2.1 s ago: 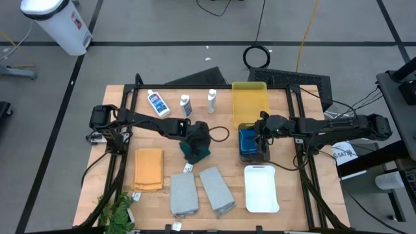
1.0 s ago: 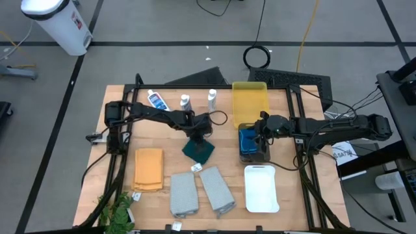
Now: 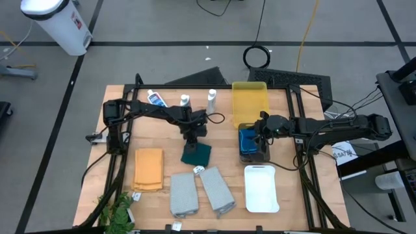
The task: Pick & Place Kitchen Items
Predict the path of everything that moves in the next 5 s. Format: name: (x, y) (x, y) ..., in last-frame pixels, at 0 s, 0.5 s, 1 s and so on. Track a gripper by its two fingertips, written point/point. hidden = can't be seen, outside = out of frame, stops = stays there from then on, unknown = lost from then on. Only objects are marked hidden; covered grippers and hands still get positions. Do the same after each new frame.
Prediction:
dark teal cloth: (196, 154) (196, 155) (196, 155) (201, 145) (209, 132) (212, 136) (213, 137) (214, 138) (221, 139) (228, 129) (235, 115)
robot's left gripper: (194, 146)/(194, 153) (193, 146)/(192, 153) (192, 147)/(192, 149) (195, 135)/(195, 135) (207, 130)/(207, 130) (207, 129)/(207, 129) (208, 129)/(208, 130) (209, 130)/(209, 131) (210, 125)/(212, 135) (207, 120)/(210, 133) (207, 120)/(211, 132)
robot's right gripper: (246, 136)/(247, 129) (246, 136)/(247, 129) (246, 136)/(247, 129) (246, 136)/(246, 129) (238, 129)/(240, 122) (222, 132)/(224, 119) (213, 137)/(214, 126) (213, 135)/(214, 132) (219, 136)/(219, 136) (238, 113)/(238, 113) (250, 97)/(250, 97)

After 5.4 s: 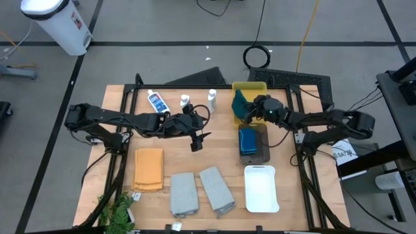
dark teal cloth: (240, 105) (244, 104) (247, 104) (250, 103) stops
robot's left gripper: (208, 119)/(211, 132) (209, 121)/(211, 133) (209, 121)/(212, 133) (209, 121)/(212, 133) (209, 121)/(212, 133) (209, 121)/(212, 133) (209, 121)/(212, 133) (209, 121)/(212, 133) (208, 121)/(212, 133) (200, 138)/(203, 149) (201, 163)/(203, 173)
robot's right gripper: (244, 102)/(244, 102) (249, 101)/(249, 101) (253, 102)/(254, 101) (251, 102)/(257, 97) (249, 100)/(256, 94) (250, 104)/(250, 104) (253, 107)/(253, 107) (248, 111)/(248, 111) stops

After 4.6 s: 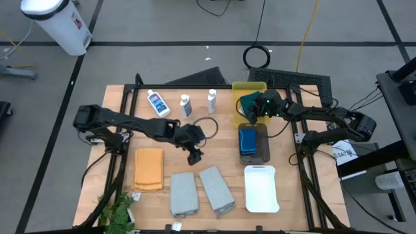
folded gray cloth: (217, 190) (217, 190) (217, 190) (218, 187) (218, 167) (218, 148) (217, 145) (219, 144) (220, 144) (220, 144) (222, 139)
robot's left gripper: (201, 143)/(204, 153) (202, 167)/(203, 176) (203, 173)/(204, 182) (204, 175)/(204, 176) (206, 143)/(206, 143) (211, 135)/(211, 135) (212, 136)/(212, 137) (212, 134)/(212, 134) (212, 134)/(212, 135) (215, 136)/(215, 137) (213, 131)/(213, 132)
robot's right gripper: (248, 107)/(248, 107) (247, 108)/(247, 108) (247, 107)/(247, 107) (247, 107)/(247, 107) (246, 106)/(246, 106) (240, 108)/(240, 108) (227, 129)/(228, 120) (219, 136)/(220, 125) (217, 139)/(217, 129) (218, 135)/(218, 134) (224, 129)/(224, 129)

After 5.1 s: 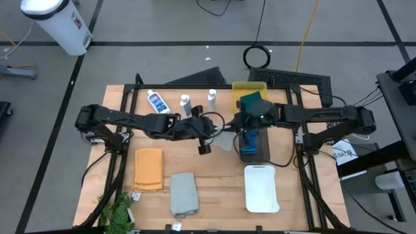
folded gray cloth: (223, 138) (227, 135) (231, 132) (238, 120) (245, 109) (251, 111) (251, 109) (251, 104) (251, 101) (253, 100) (255, 100)
robot's left gripper: (213, 130)/(214, 132) (215, 128)/(215, 130) (218, 128)/(219, 130) (210, 118)/(212, 130) (201, 118)/(203, 131) (201, 119)/(204, 131) (202, 121)/(204, 133) (202, 119)/(204, 131) stops
robot's right gripper: (226, 127)/(226, 127) (232, 121)/(232, 121) (232, 122)/(232, 122) (235, 116)/(235, 116) (249, 87)/(249, 87) (253, 100)/(253, 100) (250, 99)/(250, 99) (249, 87)/(249, 87) (255, 86)/(255, 85) (256, 86)/(259, 83) (256, 98)/(259, 94)

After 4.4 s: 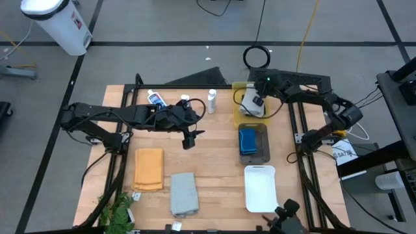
folded orange cloth: (148, 170) (148, 170) (148, 170) (148, 170) (148, 170) (148, 170) (148, 170) (148, 170) (152, 168) (167, 163) (176, 159)
robot's left gripper: (202, 118)/(205, 130) (202, 117)/(205, 129) (201, 115)/(205, 128) (201, 115)/(205, 128) (201, 115)/(205, 128) (202, 116)/(205, 128) (191, 136)/(193, 149) (156, 146)/(163, 156) (148, 166)/(153, 174) (177, 155)/(181, 164) (186, 141)/(186, 152)
robot's right gripper: (256, 87)/(258, 84) (257, 95)/(262, 90) (261, 111)/(262, 111) (261, 105)/(261, 105) (256, 110)/(256, 110) (256, 103)/(256, 103) (247, 115)/(247, 115) stops

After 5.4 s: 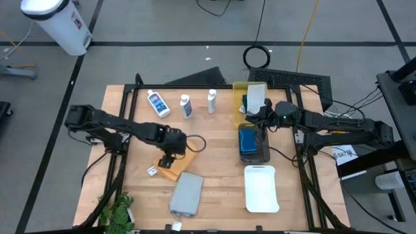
folded orange cloth: (176, 159) (179, 155) (183, 155) (185, 155) (185, 155) (185, 155) (185, 155) (192, 149) (204, 139) (212, 135) (213, 136)
robot's left gripper: (179, 148)/(176, 158) (177, 149)/(179, 155) (182, 149)/(184, 153) (182, 133)/(184, 145) (180, 131)/(182, 139) (177, 139)/(178, 146) (178, 141)/(179, 144) (186, 135)/(186, 136) (201, 124)/(201, 124) (206, 127)/(206, 127) (208, 126)/(208, 127)
robot's right gripper: (246, 118)/(246, 118) (246, 118)/(246, 118) (246, 118)/(246, 118) (246, 118)/(246, 118) (246, 118)/(246, 118) (246, 118)/(246, 118) (246, 118)/(246, 118) (246, 118)/(246, 118) (245, 117)/(245, 117) (241, 117)/(243, 112) (226, 119)/(228, 108)

